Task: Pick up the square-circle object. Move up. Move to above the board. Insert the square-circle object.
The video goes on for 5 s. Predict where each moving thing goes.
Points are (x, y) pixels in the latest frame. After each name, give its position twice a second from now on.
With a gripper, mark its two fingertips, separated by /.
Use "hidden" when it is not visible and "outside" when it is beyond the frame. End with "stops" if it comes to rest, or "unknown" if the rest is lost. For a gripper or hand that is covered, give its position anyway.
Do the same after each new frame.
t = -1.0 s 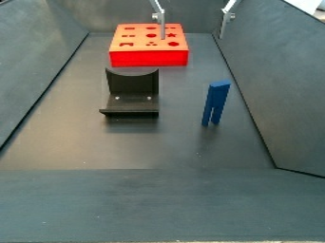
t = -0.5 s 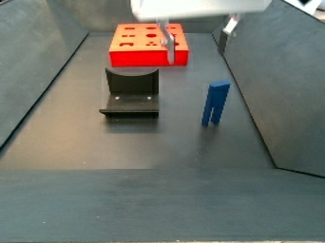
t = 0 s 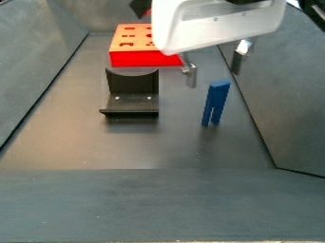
blue two-pronged peg: (216, 101) (216, 101) (216, 100) (215, 99) (215, 98) (215, 82) (214, 66) (212, 39) (207, 12) hidden hidden
gripper: (194, 84)/(232, 73) (202, 93)/(238, 81) (201, 106)/(235, 94) (211, 101)/(227, 96) (208, 100)/(224, 95) (206, 94)/(222, 89) (209, 72)/(226, 68) (205, 33)/(223, 30) outside outside outside

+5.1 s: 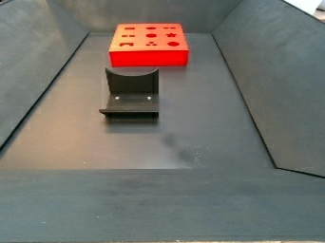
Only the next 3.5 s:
blue two-pronged peg: hidden hidden hidden hidden (171, 6) (170, 13) (170, 16) (170, 19)
gripper: outside outside outside outside outside (166, 7)/(177, 8) (166, 8)/(177, 9) (164, 20)/(174, 20)

